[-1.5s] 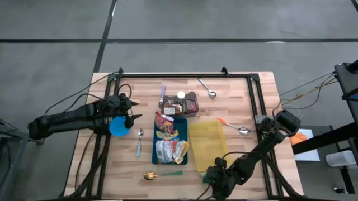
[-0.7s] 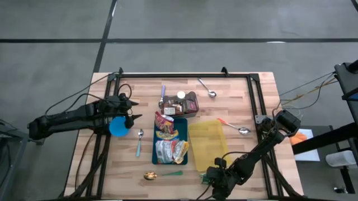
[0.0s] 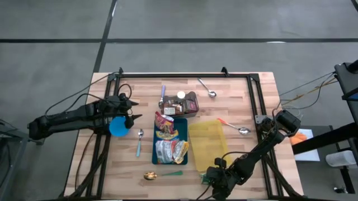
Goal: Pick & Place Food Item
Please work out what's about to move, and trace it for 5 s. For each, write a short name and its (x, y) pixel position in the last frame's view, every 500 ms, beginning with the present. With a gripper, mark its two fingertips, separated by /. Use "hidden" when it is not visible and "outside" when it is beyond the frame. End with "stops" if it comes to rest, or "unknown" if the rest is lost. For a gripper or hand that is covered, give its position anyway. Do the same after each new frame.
small green carton: (206, 179) (206, 179) (206, 179) (206, 179) (206, 179) (206, 179) (206, 179) (206, 179) (206, 179) (206, 173) (203, 158)
robot's right gripper: (209, 184)/(210, 179) (209, 184)/(210, 180) (209, 184)/(210, 179) (209, 186)/(210, 178) (209, 185)/(210, 177) (209, 184)/(209, 178) (209, 184)/(210, 179) (209, 184)/(209, 179) (208, 184)/(209, 179) (208, 177)/(208, 172) (203, 161)/(204, 156)

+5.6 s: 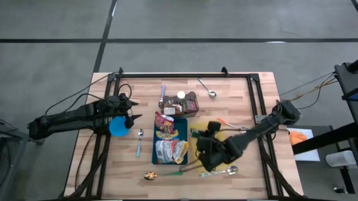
small green carton: (197, 134) (195, 108) (189, 101) (188, 102) stops
robot's right gripper: (198, 135)/(199, 130) (195, 108)/(198, 105) (189, 102)/(193, 98) (179, 101)/(180, 96) (190, 97)/(194, 95) (190, 99)/(194, 98) (191, 100)/(194, 99) stops

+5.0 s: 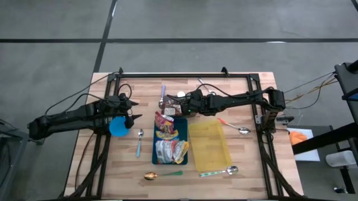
robot's right gripper: (190, 102)/(197, 100) (189, 101)/(196, 98) (189, 99)/(196, 95) (192, 100)/(198, 95) (197, 105)/(201, 99) (205, 104)/(209, 97) (201, 109)/(204, 102) (186, 115)/(187, 107) (179, 118)/(179, 110) (178, 113)/(177, 106) (178, 106)/(178, 99)

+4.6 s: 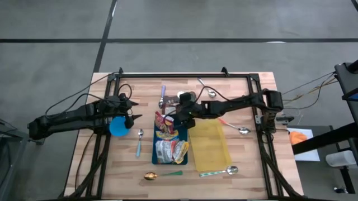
robot's right gripper: (178, 112)/(177, 105) (178, 106)/(179, 98) (178, 107)/(179, 100) (175, 107)/(177, 99) (173, 104)/(174, 100) (172, 109)/(173, 102) (172, 110)/(173, 102) (169, 108)/(170, 101) (168, 111)/(169, 103) (170, 113)/(170, 105) (171, 108)/(171, 101)

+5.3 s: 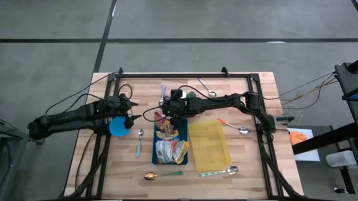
robot's right gripper: (171, 107)/(171, 101) (170, 105)/(170, 105) (168, 104)/(168, 104) (167, 100)/(167, 100) (169, 98)/(169, 98) (173, 100)/(173, 100) (173, 99)/(174, 99) (171, 100)/(172, 100) stops

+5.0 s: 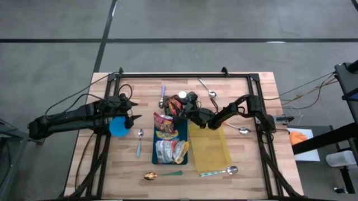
robot's right gripper: (171, 101)/(174, 97) (177, 98)/(181, 94) (191, 100)/(194, 96) (202, 97)/(205, 94) (207, 90)/(210, 87) (206, 80)/(209, 78) (204, 82)/(207, 80) (203, 81)/(205, 79) (203, 81)/(205, 79) (204, 82)/(206, 80) (205, 88)/(208, 86)

